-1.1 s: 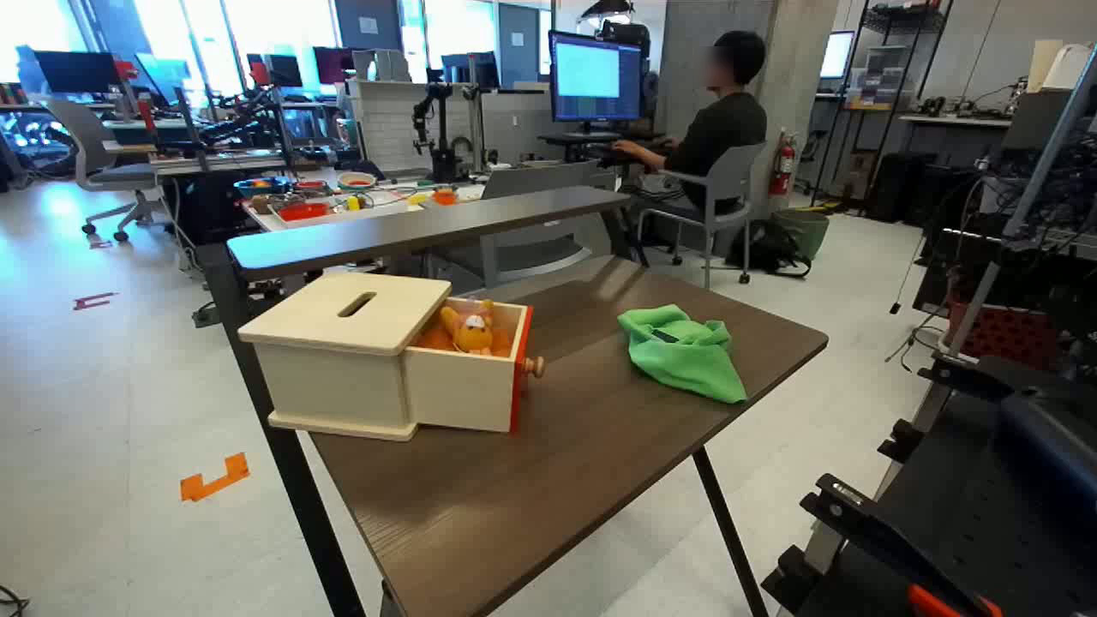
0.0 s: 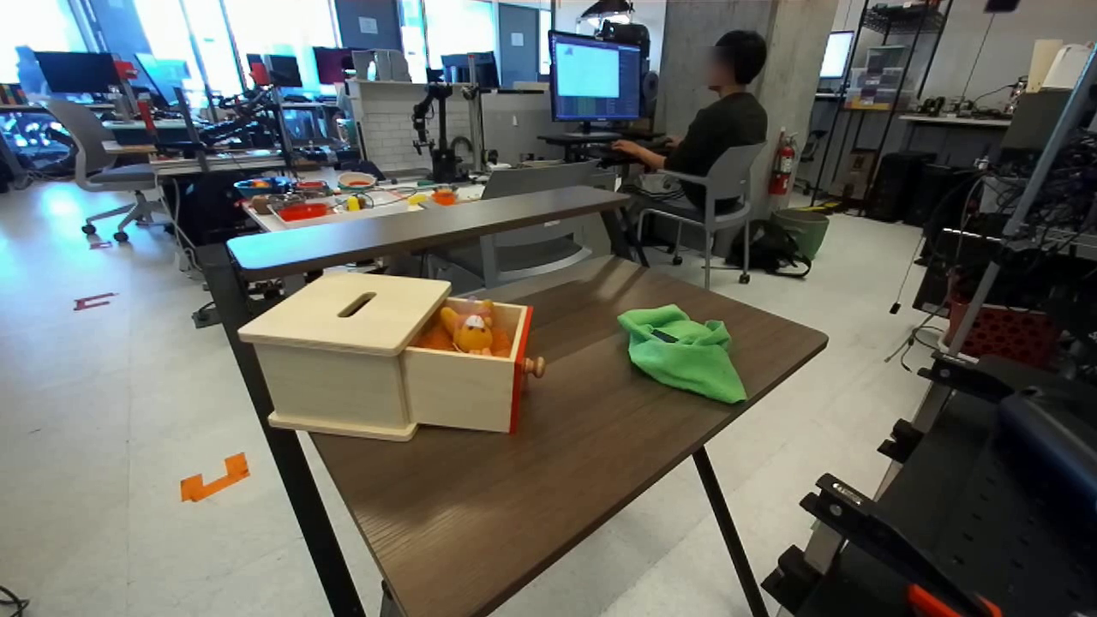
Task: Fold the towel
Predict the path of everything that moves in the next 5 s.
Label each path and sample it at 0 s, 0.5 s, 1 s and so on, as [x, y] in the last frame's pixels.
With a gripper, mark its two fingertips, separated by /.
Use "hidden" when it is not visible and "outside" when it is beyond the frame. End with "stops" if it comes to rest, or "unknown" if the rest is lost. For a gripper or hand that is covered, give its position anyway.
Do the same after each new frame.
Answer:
green towel: [684, 353] [684, 353] [684, 353] [684, 353] [684, 353] [684, 353] [687, 347] [694, 304] [698, 262] [674, 228] [660, 281]
gripper: [1002, 10]/[940, 1] [814, 157]/[751, 155] [740, 236]/[684, 238] [712, 267]/[658, 272] [712, 289]/[658, 294] [705, 314]/[663, 318] [691, 318]/[681, 319] [706, 273]/[705, 273] [709, 191]/[708, 191] [682, 159]/[681, 159] [674, 226]/[673, 226]

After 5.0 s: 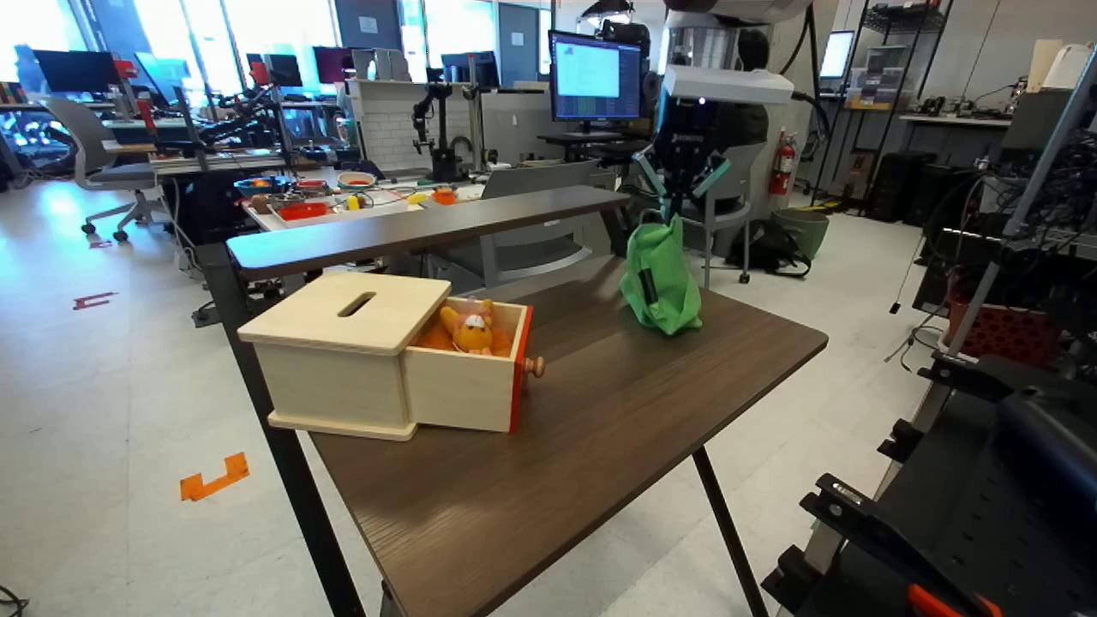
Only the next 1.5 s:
green towel: [660, 281] [678, 312] [688, 316] [684, 319]
gripper: [674, 226]/[673, 226] [708, 288]/[707, 288] [736, 334]/[731, 335] [745, 304]/[706, 309]

